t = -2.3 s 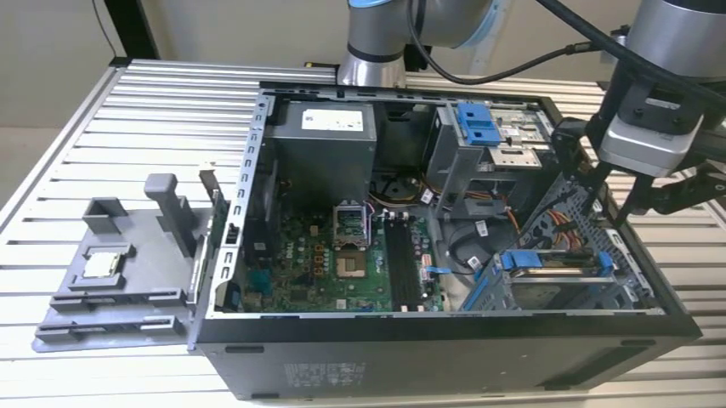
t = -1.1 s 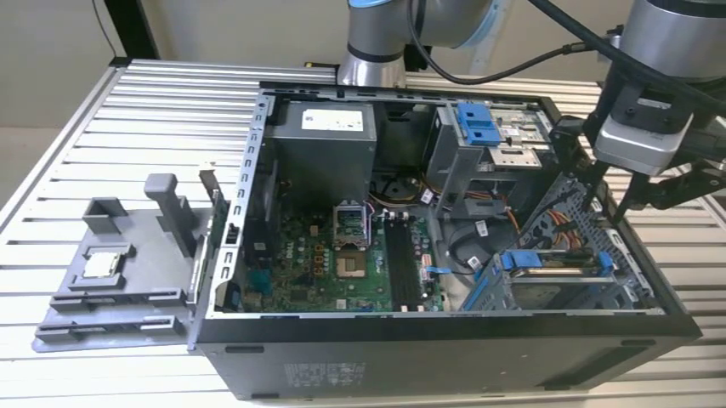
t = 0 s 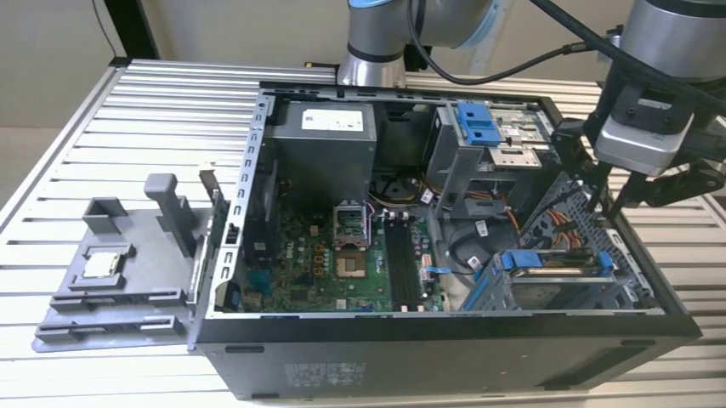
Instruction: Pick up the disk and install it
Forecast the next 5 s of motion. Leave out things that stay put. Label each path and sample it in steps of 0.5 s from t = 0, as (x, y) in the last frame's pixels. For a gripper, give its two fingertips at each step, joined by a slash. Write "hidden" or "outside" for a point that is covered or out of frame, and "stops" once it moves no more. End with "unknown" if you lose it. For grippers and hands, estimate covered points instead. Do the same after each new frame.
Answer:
gripper: (568, 187)/(661, 217) (609, 209)/(609, 209) (609, 209)/(609, 209) (608, 209)/(608, 209) (604, 209)/(604, 209) (600, 209)/(600, 209) (598, 209)/(598, 209) (597, 209)/(597, 209) (596, 209)/(596, 209) (593, 208)/(593, 208) (589, 208)/(589, 208)

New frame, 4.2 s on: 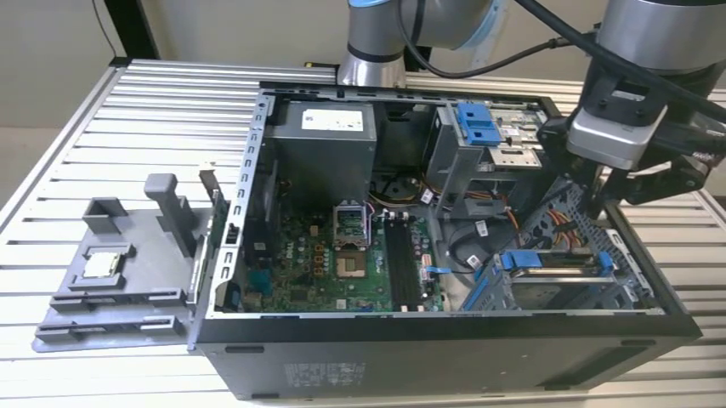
gripper: (595, 209)/(595, 209) (592, 208)/(592, 208) (587, 208)/(587, 208) (582, 209)/(582, 209) (580, 210)/(580, 210) (582, 213)/(582, 213) (579, 216)/(579, 216) (576, 215)/(576, 215) (570, 204)/(570, 204) (573, 208)/(573, 208) (575, 212)/(575, 212)

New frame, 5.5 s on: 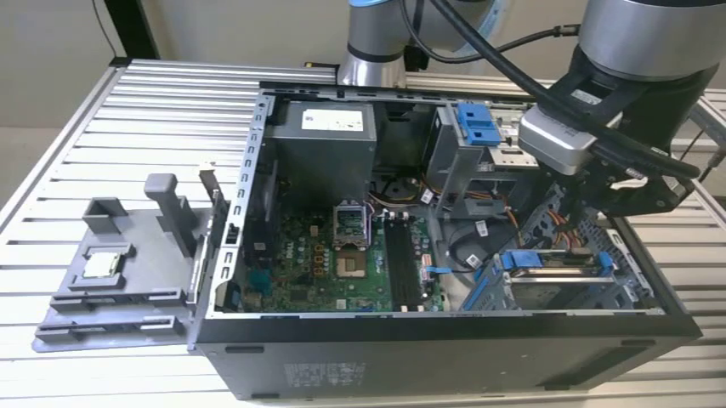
gripper: (577, 214)/(577, 214) (574, 212)/(574, 212) (574, 213)/(574, 213) (577, 220)/(577, 220) (579, 225)/(579, 225) (576, 227)/(576, 227) stops

